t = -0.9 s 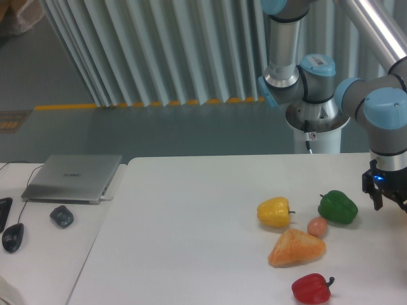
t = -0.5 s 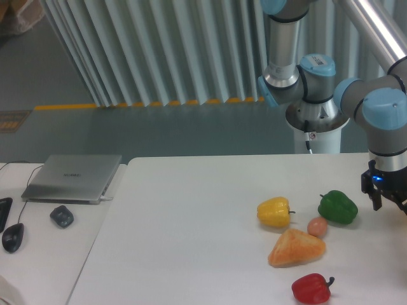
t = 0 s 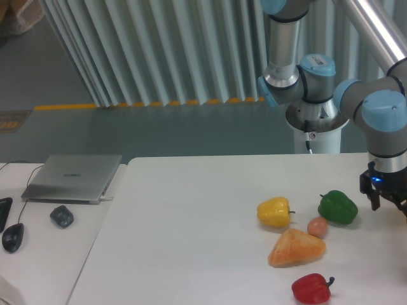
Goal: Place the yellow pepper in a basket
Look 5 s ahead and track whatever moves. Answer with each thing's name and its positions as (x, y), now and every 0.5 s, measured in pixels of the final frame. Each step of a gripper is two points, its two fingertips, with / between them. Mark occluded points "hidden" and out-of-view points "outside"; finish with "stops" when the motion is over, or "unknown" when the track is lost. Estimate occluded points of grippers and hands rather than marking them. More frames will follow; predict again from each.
yellow bell pepper: (275, 212) (275, 212) (275, 212) (275, 212) (275, 212) (275, 212) (275, 212) (275, 212) (275, 212) (277, 204) (295, 185)
gripper: (405, 227)/(373, 209) (406, 229)/(372, 212) (399, 230)/(364, 216) (328, 244)/(305, 223) (288, 229)/(277, 205) (271, 219)/(266, 193) (271, 219)/(267, 193) (275, 223)/(271, 198) (276, 223)/(272, 201) (277, 215)/(275, 203) (289, 190)/(285, 180)

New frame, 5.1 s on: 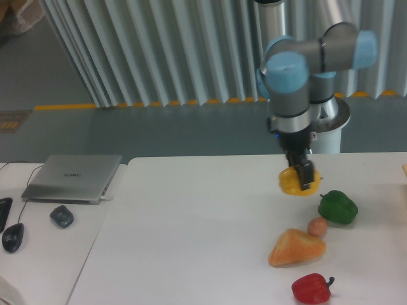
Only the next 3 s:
gripper: (298, 187)/(292, 177) (363, 198)/(353, 187) outside outside outside outside/(406, 183) (392, 208)/(375, 182)

